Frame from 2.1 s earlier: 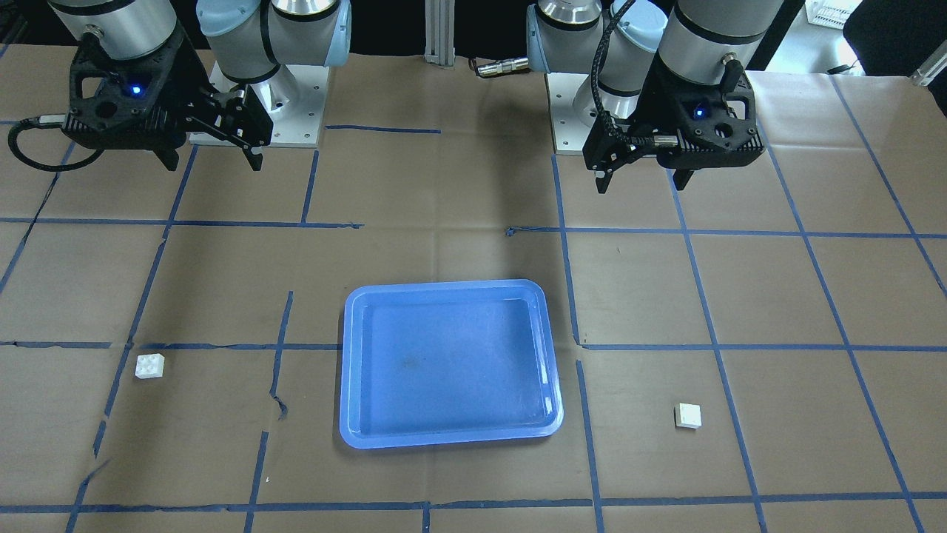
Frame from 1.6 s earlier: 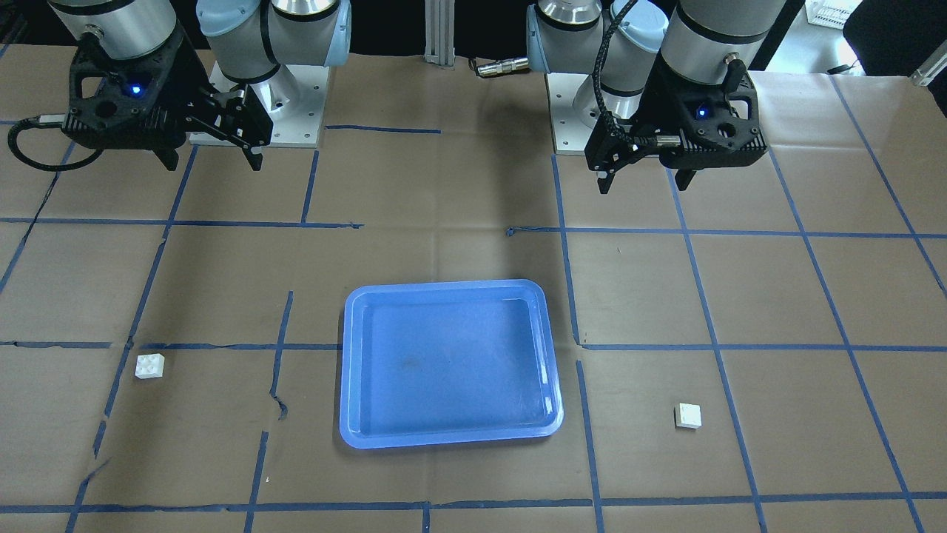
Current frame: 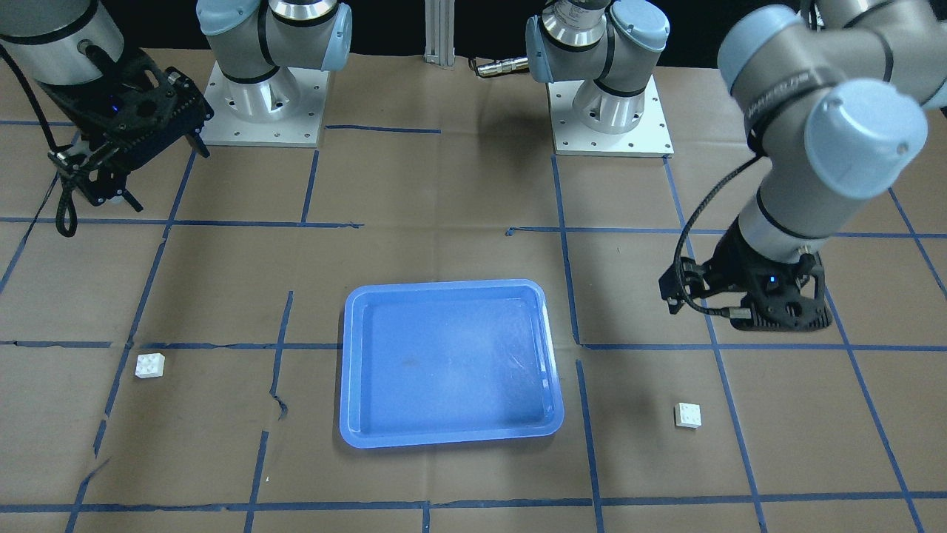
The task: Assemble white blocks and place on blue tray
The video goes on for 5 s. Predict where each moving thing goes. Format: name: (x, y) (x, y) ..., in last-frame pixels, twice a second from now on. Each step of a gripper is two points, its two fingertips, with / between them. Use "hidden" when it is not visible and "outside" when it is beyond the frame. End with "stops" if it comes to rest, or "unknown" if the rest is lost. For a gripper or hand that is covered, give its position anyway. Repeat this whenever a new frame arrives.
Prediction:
white block: (149, 366) (149, 366) (149, 366) (149, 366) (149, 366) (149, 366) (149, 366) (149, 368) (141, 369) (157, 359) (231, 344)
white block: (688, 416) (688, 416) hidden hidden hidden hidden hidden hidden (467, 356) (468, 348) (468, 348)
robot's left gripper: (739, 308)/(673, 307) (732, 400)/(673, 398) (705, 418)/(654, 413) (691, 420)/(663, 417) (648, 421)/(626, 415) (518, 385)/(504, 369) (470, 361)/(469, 342) (464, 358)/(465, 339) (465, 368)/(466, 328) (499, 336)/(494, 281) (605, 225)/(569, 173)
robot's right gripper: (197, 159)/(136, 209) (101, 179)/(71, 244) (74, 244)/(60, 307) (101, 309)/(87, 368) (134, 338)/(124, 392) (147, 342)/(139, 394) (152, 342)/(145, 389) (153, 353)/(149, 384) (144, 362)/(140, 383) (145, 347)/(140, 369) (226, 329)/(222, 351)

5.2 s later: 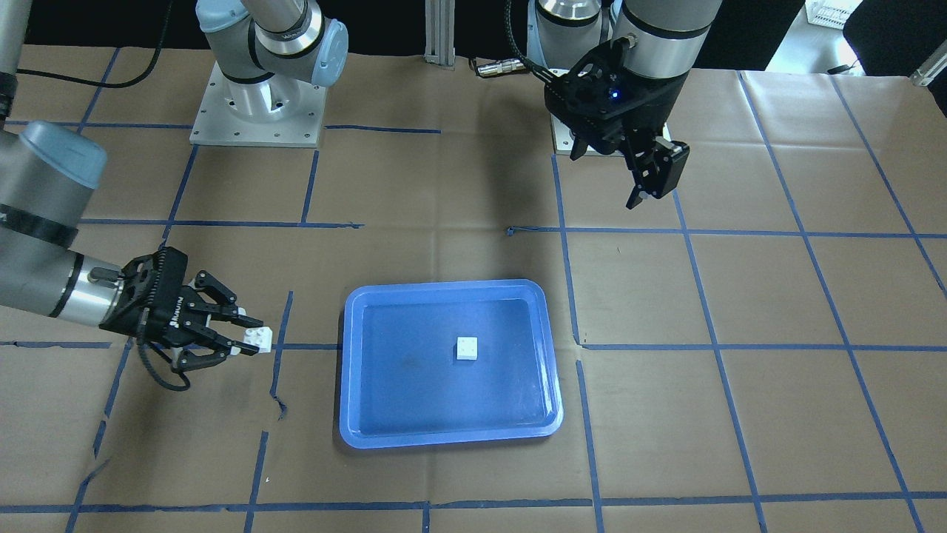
white block: (259, 339) (332, 345) (404, 351) (438, 353) (441, 351) stops
robot's left gripper: (631, 207)/(581, 162) (688, 199)/(617, 185) (693, 193)/(623, 197) (694, 192)/(625, 197) (695, 188)/(625, 193) stops
robot's right gripper: (261, 329)/(257, 351) (368, 339)/(364, 359) (435, 338)/(432, 358) (441, 345)/(438, 364) (447, 341)/(445, 360) stops

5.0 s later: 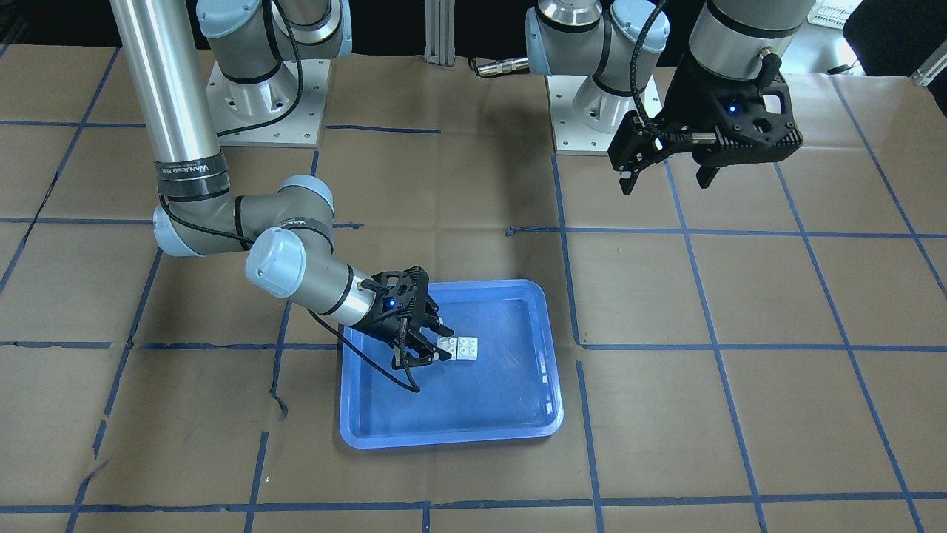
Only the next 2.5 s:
robot's right gripper: (451, 335)/(448, 356) (445, 332)/(439, 366) (399, 320)/(377, 371) (341, 296)/(299, 342) (276, 246)/(211, 272) (261, 196)/(185, 198)

